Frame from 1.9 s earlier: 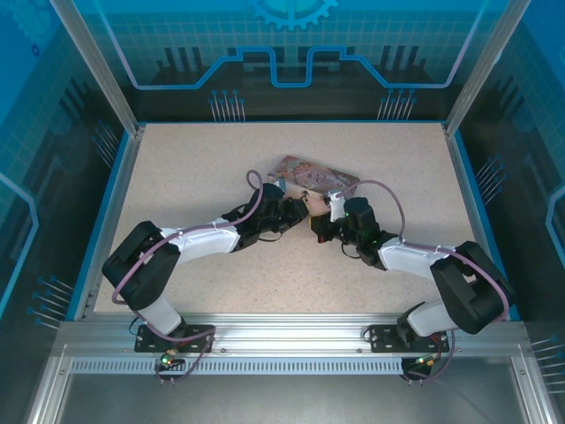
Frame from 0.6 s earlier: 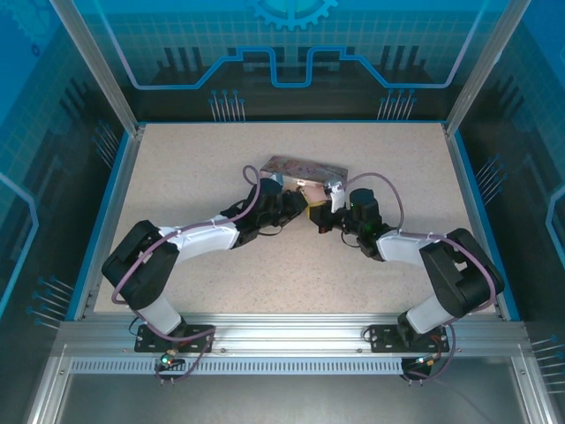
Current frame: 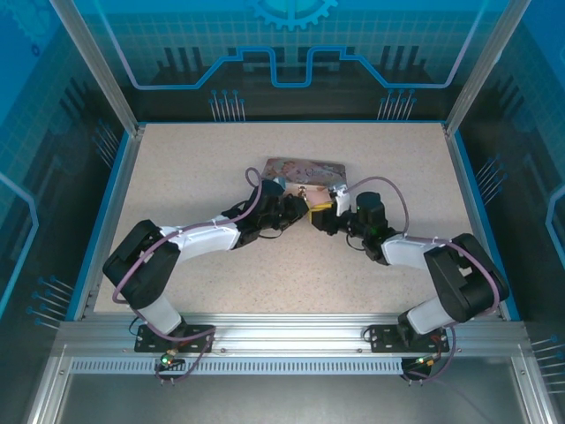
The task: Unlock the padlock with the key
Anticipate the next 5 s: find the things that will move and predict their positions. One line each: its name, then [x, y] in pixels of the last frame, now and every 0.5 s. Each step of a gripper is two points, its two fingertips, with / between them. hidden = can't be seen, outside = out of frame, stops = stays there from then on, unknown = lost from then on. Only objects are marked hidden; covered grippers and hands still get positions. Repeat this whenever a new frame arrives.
small blue padlock: [303, 197] [304, 198] [304, 198] [304, 198] [305, 199] [310, 206] [313, 211] [313, 211] [313, 211] [308, 215] [309, 213]
small metal key: [310, 213] [312, 216] [310, 214] [310, 214] [309, 214] [310, 217] [311, 219] [310, 219] [312, 219] [301, 223] [302, 222]
robot's left gripper: [305, 209]/[307, 207] [305, 211]/[307, 209] [305, 211]/[308, 209] [305, 211]/[308, 209] [305, 210]/[307, 208] [307, 209]/[307, 209] [305, 208]/[307, 207] [281, 212]/[291, 208] [275, 213]/[286, 209] [278, 214]/[288, 210] [291, 218]/[301, 213]
robot's right gripper: [309, 211]/[315, 208] [315, 219]/[322, 214] [310, 213]/[313, 210] [309, 212]/[310, 212] [309, 210]/[309, 210] [311, 218]/[315, 215] [316, 221]/[323, 218] [313, 227]/[322, 224] [308, 216]/[320, 212] [307, 215]/[312, 213] [307, 215]/[311, 214]

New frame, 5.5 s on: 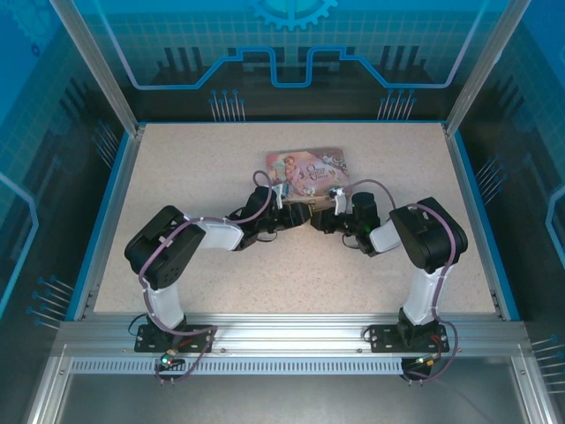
robot's left gripper: [299, 216]/[310, 212] [299, 212]/[312, 209] [305, 212]/[316, 209] [298, 214]/[313, 213] [299, 207]/[318, 211] [297, 207]/[315, 212] [299, 204]/[311, 207] [303, 204]/[309, 205] [306, 205]/[311, 206] stops
robot's right gripper: [308, 215]/[311, 214] [308, 216]/[311, 215] [308, 217]/[312, 216] [319, 215]/[326, 213] [347, 203]/[362, 203] [356, 211]/[372, 211] [356, 212]/[372, 213] [354, 218]/[370, 218] [352, 223]/[368, 222] [345, 227]/[360, 225] [325, 231]/[338, 227]

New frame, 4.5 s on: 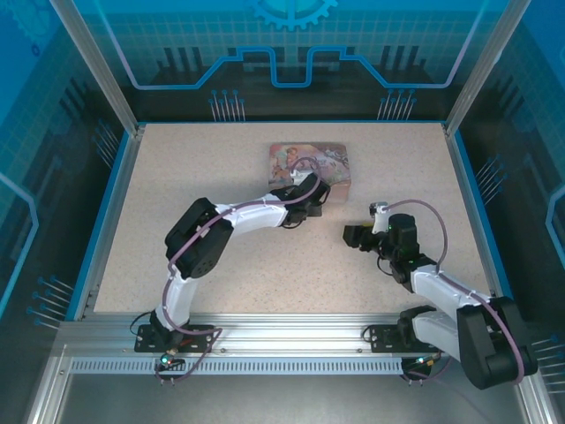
pink illustrated tin box: [310, 173] [309, 173] [307, 173] [303, 173] [302, 174] [301, 175] [300, 177] stops
robot's left gripper: [305, 203]/[310, 203] [308, 202]/[312, 202] [307, 202]/[308, 202] [301, 197]/[301, 197] [301, 197]/[301, 197] [298, 198]/[299, 198] [298, 198]/[298, 198] [293, 193]/[293, 193] stops
robot's right gripper: [345, 227]/[360, 225] [325, 232]/[338, 228] [324, 229]/[339, 223] [316, 229]/[333, 218] [308, 220]/[324, 207] [302, 212]/[313, 202] [304, 207]/[316, 197] [304, 214]/[320, 199] [300, 206]/[313, 190] [299, 201]/[308, 190] [298, 203]/[305, 195]

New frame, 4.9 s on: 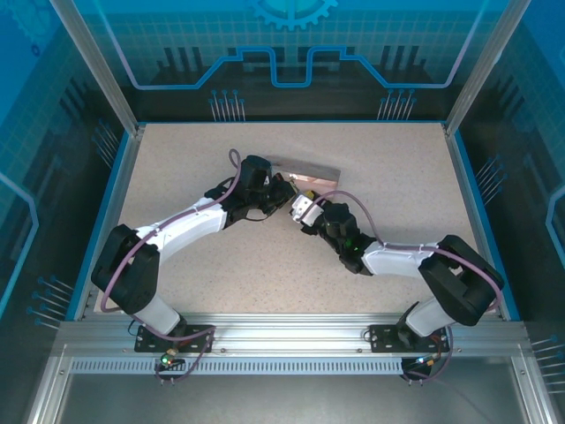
pink illustrated tin box: [298, 179] [298, 179] [298, 179] [298, 179] [299, 180] [299, 180] [296, 182] [288, 189] stops
small blue padlock: [292, 185] [292, 185] [292, 185] [292, 185] [293, 188] [293, 191] [283, 201] [271, 212] stops
small metal key: [298, 194] hidden hidden hidden hidden [298, 204] [287, 213] [277, 223] [276, 227] [273, 221] [272, 220]
robot's left gripper: [293, 193]/[294, 193] [293, 193]/[294, 193] [293, 193]/[293, 193] [293, 194]/[293, 194] [293, 197]/[294, 197] [295, 199]/[295, 199] [285, 206]/[285, 205] [270, 221]/[270, 221] [268, 220]/[268, 220] [259, 218]/[275, 214] [225, 175]/[247, 163]
robot's right gripper: [298, 204]/[306, 194] [297, 198]/[302, 192] [298, 197]/[302, 194] [300, 196]/[300, 196] [300, 201]/[300, 201] [301, 204]/[301, 204] [309, 222]/[322, 214] [307, 187]/[328, 181] [309, 198]/[333, 192] [313, 192]/[341, 187] [314, 195]/[341, 197]

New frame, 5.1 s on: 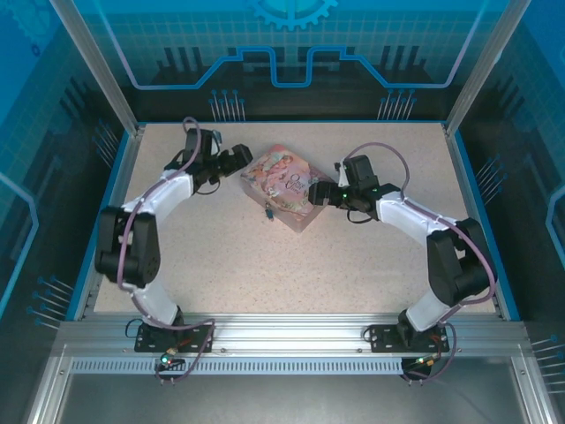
small blue padlock: [269, 213] [272, 217] [281, 220] [292, 223] stops
small metal key: [272, 220] [274, 224] [278, 227] [283, 230] [284, 230] [284, 230] hidden [284, 230] stops
robot's left gripper: [227, 171]/[249, 158] [248, 165]/[266, 156] [252, 195]/[271, 188] [244, 181]/[265, 175] [244, 182]/[265, 174] [246, 183]/[266, 174] [247, 185]/[267, 175] [247, 185]/[267, 175] [245, 182]/[266, 173] [262, 176]/[282, 170] [266, 181]/[286, 174]
robot's right gripper: [313, 195]/[339, 198] [304, 190]/[328, 196] [308, 174]/[333, 177] [341, 170]/[363, 172] [293, 228]/[310, 230] [286, 228]/[297, 232] [284, 226]/[294, 230] [287, 228]/[293, 231] [295, 233]/[295, 233] stops

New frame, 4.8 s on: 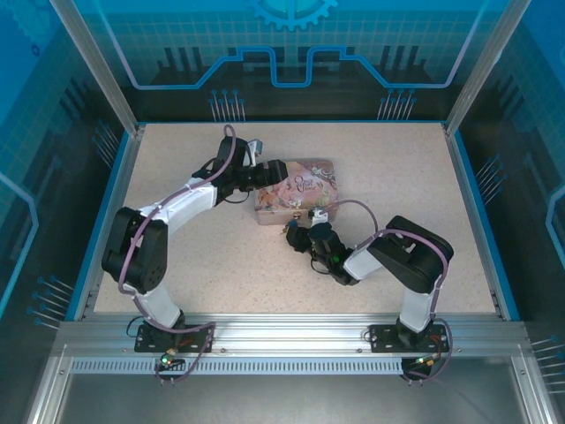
pink illustrated tin box: [297, 192] [296, 191] [295, 190] [296, 190] [302, 189] [307, 189] [309, 189] stops
small blue padlock: [293, 223] [292, 223] [292, 223] [293, 223] [301, 223] [308, 223] [311, 223] [311, 223] [314, 223] stops
small metal key: [284, 231] [284, 231] [284, 231] [285, 230] [292, 229] [299, 228] [301, 228] [300, 228] [304, 228] [307, 229] [309, 229]
robot's left gripper: [266, 179]/[286, 173] [267, 179]/[287, 172] [267, 179]/[287, 173] [267, 181]/[287, 174] [266, 187]/[286, 181] [272, 188]/[291, 183] [271, 190]/[291, 185] [296, 192]/[316, 189] [299, 194]/[317, 193] stops
robot's right gripper: [290, 228]/[296, 229] [294, 227]/[299, 228] [290, 225]/[293, 226] [296, 225]/[297, 225] [304, 226]/[304, 226] [313, 223]/[313, 223] [313, 225]/[313, 225] [313, 224]/[313, 224] [317, 223]/[317, 223] stops

